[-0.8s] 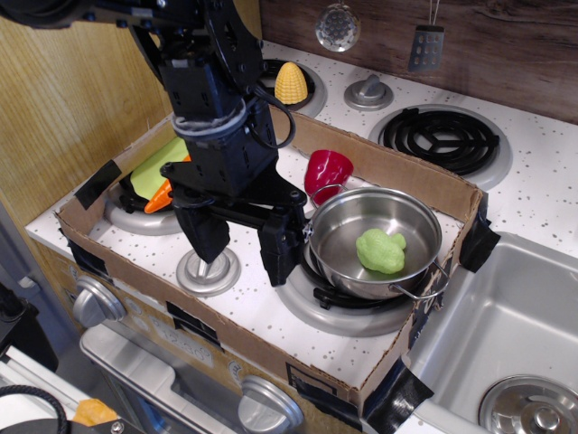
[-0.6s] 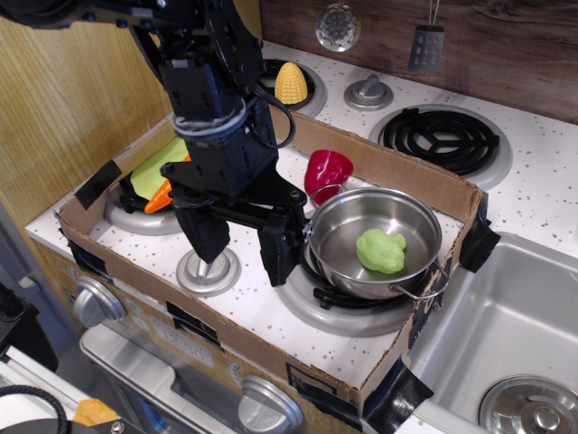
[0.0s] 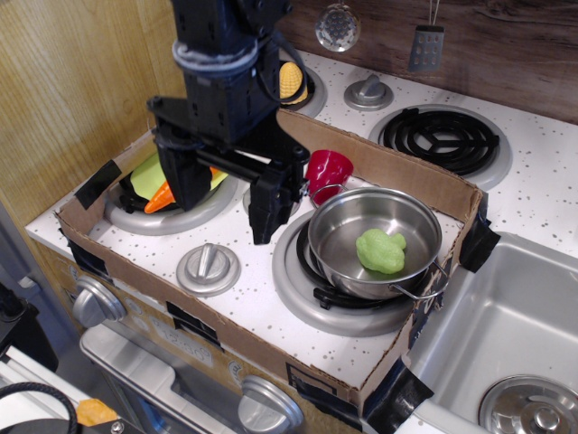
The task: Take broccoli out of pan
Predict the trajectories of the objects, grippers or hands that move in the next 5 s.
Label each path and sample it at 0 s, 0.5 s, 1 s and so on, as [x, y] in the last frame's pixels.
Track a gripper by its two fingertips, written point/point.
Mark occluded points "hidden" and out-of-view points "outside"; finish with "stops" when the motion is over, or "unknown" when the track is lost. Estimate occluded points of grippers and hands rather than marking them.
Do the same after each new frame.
green toy broccoli: [381, 250] [381, 250] [381, 250] [381, 250] [381, 252] [380, 253] [377, 249] [367, 229] [322, 162] [274, 118] [275, 122]
black robot gripper: [189, 210]/[261, 243] [256, 189]/[333, 227] [292, 203]/[363, 239] [320, 225]/[384, 257] [328, 243]/[392, 271] [335, 257]/[397, 281] [346, 256]/[405, 278] [339, 237]/[394, 262] [296, 169]/[345, 196] [253, 125]/[292, 152] [257, 127]/[290, 154]

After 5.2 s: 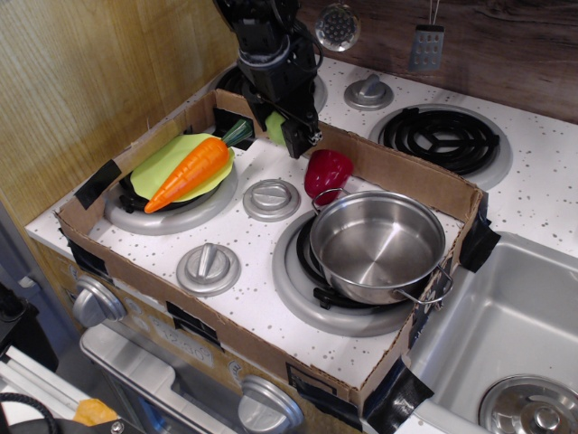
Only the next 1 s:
green toy broccoli: [280, 127] [273, 157] [252, 156]
black robot gripper: [264, 130]/[295, 158] [266, 116]/[299, 148] [274, 90]/[308, 128]

